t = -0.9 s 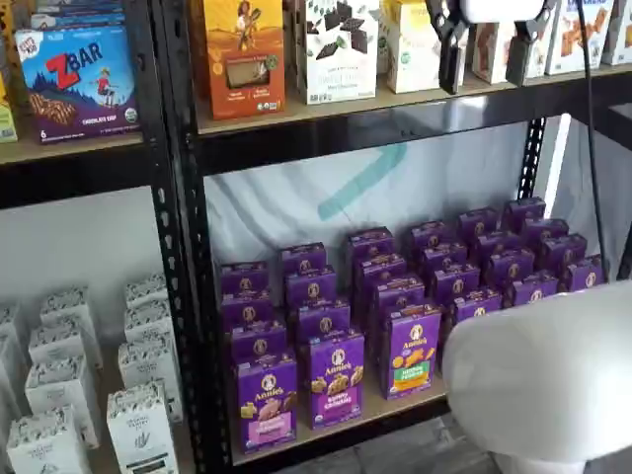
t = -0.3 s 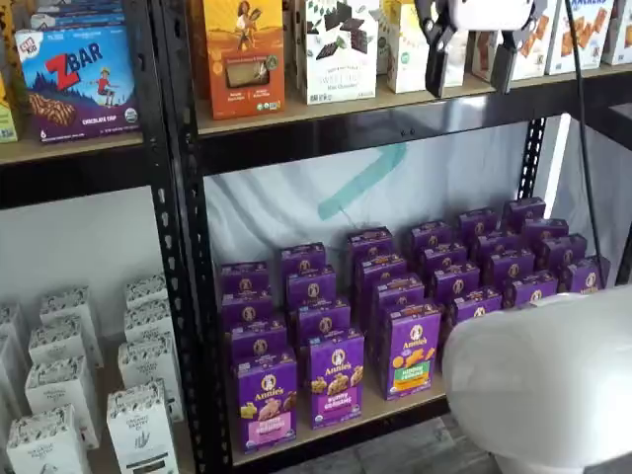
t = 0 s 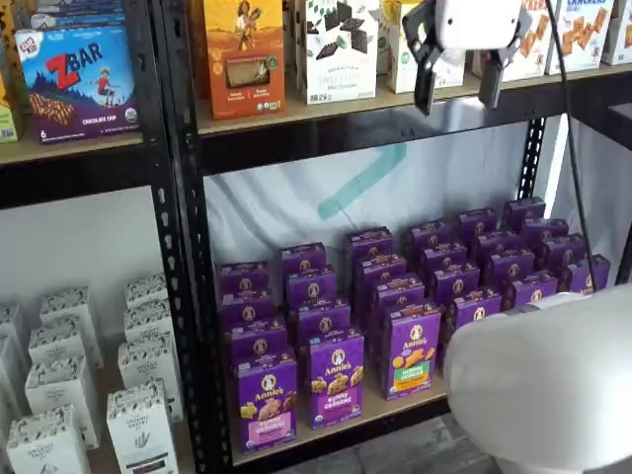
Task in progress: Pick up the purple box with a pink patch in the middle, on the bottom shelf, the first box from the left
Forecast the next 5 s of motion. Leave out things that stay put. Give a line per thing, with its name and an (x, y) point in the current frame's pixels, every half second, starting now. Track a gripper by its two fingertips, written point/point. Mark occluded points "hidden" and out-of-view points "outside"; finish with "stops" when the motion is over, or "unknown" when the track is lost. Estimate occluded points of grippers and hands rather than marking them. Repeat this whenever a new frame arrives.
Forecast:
black two-finger gripper with white body: (426, 115)/(491, 109) (410, 153)/(471, 146) (396, 194)/(454, 184) (381, 240)/(436, 232) (374, 289)/(427, 281) (375, 328)/(425, 318) (370, 360)/(418, 348) (353, 380)/(401, 368) (329, 388)/(377, 376) (314, 385)/(360, 373) (306, 380)/(352, 368)

